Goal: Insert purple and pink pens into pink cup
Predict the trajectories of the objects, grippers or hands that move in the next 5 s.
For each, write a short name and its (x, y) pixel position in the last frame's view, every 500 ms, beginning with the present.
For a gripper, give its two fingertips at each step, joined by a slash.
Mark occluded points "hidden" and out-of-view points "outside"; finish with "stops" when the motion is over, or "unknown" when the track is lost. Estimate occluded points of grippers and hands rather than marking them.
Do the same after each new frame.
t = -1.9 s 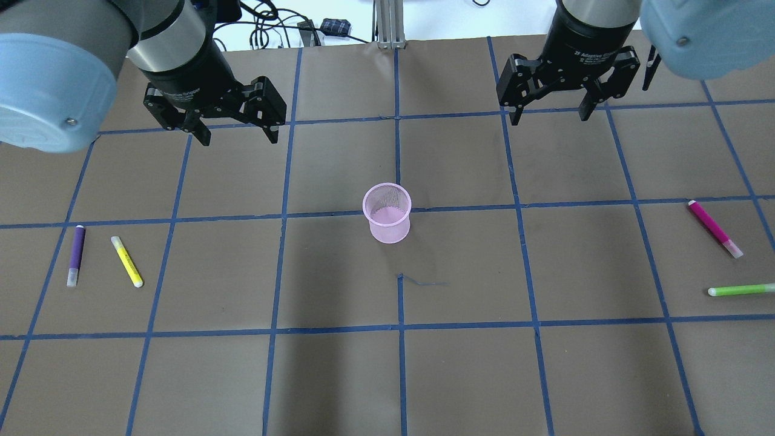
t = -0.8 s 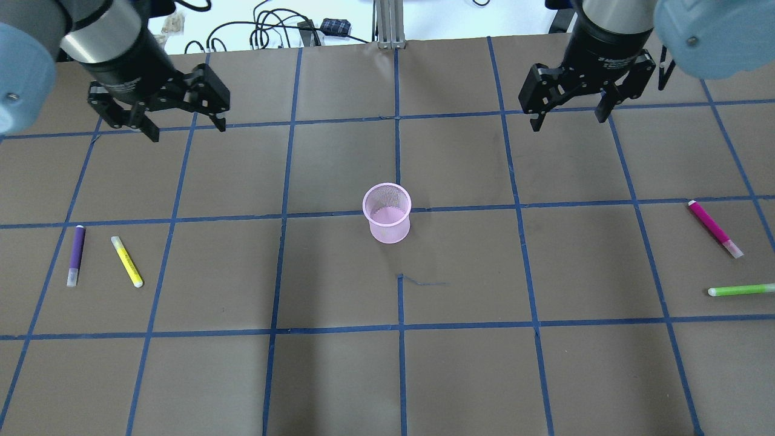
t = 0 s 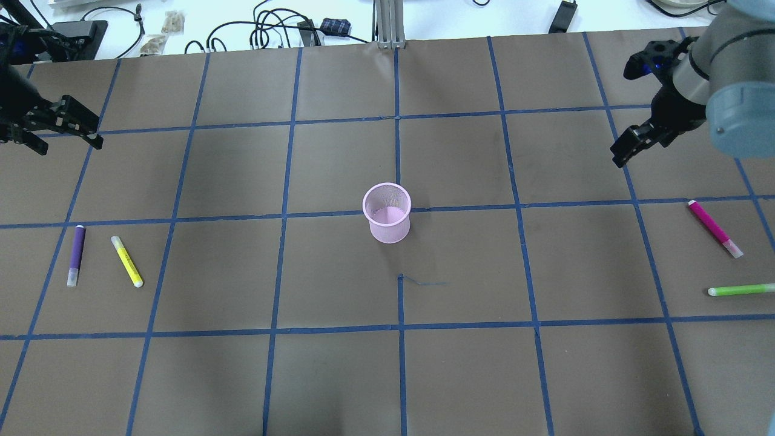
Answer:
purple pen: (76, 256) (76, 256) (76, 256) (76, 256) (76, 256) (76, 253) (69, 236) (75, 204) (104, 170) (148, 165) (160, 164)
pink pen: (716, 229) (716, 229) (716, 229) (716, 229) (716, 229) (716, 223) (702, 200) (617, 163) (489, 148) (400, 156) (373, 173)
robot's left gripper: (49, 152)/(99, 147) (45, 178)/(86, 182) (47, 222)/(85, 219) (61, 235)/(97, 229) (71, 237)/(97, 233) (83, 234)/(86, 234) (75, 218)/(79, 217) (73, 180)/(77, 180) (108, 144)/(113, 144) (154, 136)/(159, 135) (159, 136)/(164, 135)
robot's right gripper: (620, 163)/(662, 145) (647, 198)/(681, 177) (681, 213)/(712, 190) (684, 219)/(712, 198) (687, 217)/(703, 205) (696, 207)/(701, 203) (682, 182)/(688, 177) (607, 137)/(614, 132) (470, 123)/(478, 118) (375, 134)/(383, 128) (349, 150)/(356, 145)

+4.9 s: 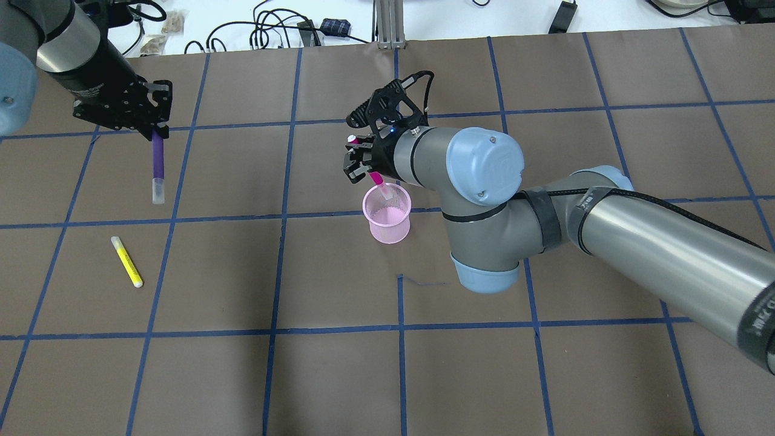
purple pen: (159, 165) (162, 164) (165, 163) (185, 155) (278, 131) (356, 121) (379, 142) (399, 161) (398, 169) (394, 181) (390, 196)
pink pen: (372, 168) (377, 183) (383, 197) (387, 208) stops
robot's left gripper: (159, 136)/(164, 135) (159, 136)/(164, 135) (159, 136)/(164, 135) (181, 129)/(186, 128) (289, 85)/(294, 85) (369, 85)/(374, 85) (395, 113)/(399, 114) (400, 133)/(404, 133) (396, 139)/(401, 140) (389, 151)/(393, 151) (376, 150)/(413, 154)
robot's right gripper: (351, 147)/(358, 141) (351, 154)/(358, 148) (353, 167)/(367, 156) (360, 143)/(399, 117) (423, 94)/(468, 76) (475, 77)/(529, 66) (496, 96)/(558, 93) (510, 118)/(573, 111) (512, 123)/(574, 116) (514, 115)/(576, 108) (512, 114)/(574, 107)

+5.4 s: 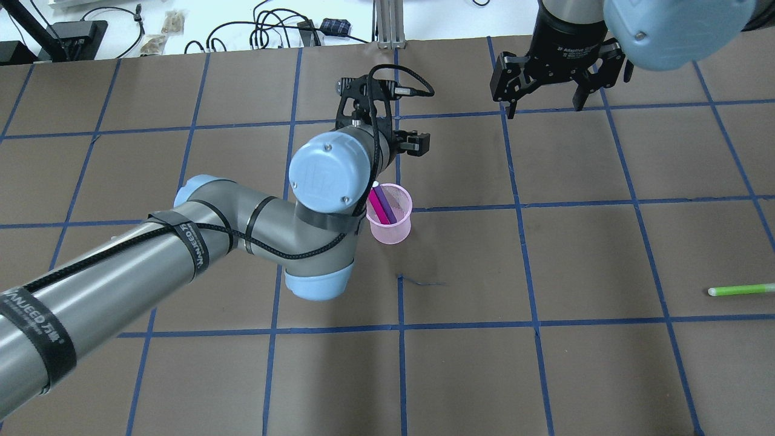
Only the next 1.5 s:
robot's left gripper: (363, 131)/(412, 135) (299, 102)/(352, 101) (215, 127)/(273, 118) (207, 143)/(267, 140)

